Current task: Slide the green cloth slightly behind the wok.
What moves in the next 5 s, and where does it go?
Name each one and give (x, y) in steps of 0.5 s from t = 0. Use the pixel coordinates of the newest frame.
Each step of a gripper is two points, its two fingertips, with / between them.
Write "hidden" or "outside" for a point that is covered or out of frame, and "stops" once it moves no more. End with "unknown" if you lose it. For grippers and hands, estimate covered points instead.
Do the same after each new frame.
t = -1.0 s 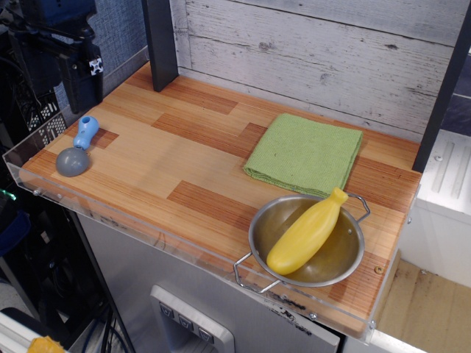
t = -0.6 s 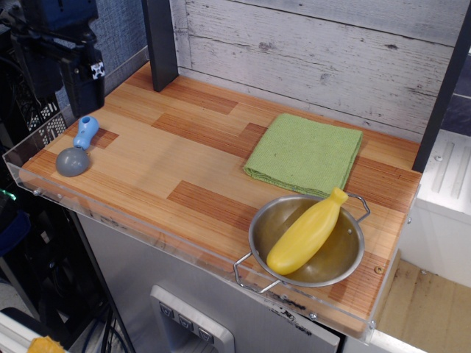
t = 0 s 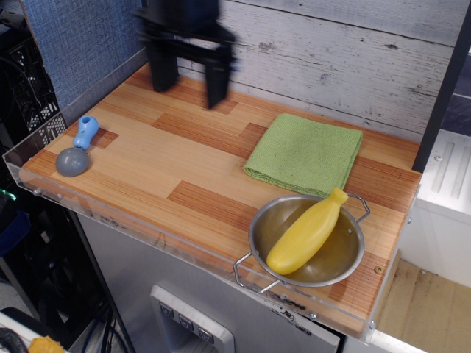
green folded cloth: (306, 154) (306, 154) (306, 154) (306, 154) (284, 147) (256, 138) (227, 129) (184, 120) (170, 119) (167, 122) (167, 122)
black robot gripper: (163, 89)/(214, 106) (239, 101)/(287, 118) (251, 126)/(297, 144) (263, 152)/(307, 170) (244, 150)/(286, 167) (217, 141)/(258, 158) (191, 132)/(229, 148) (149, 122)/(185, 136) (135, 121)/(170, 133) (122, 82)/(159, 91) (108, 57)/(148, 71)

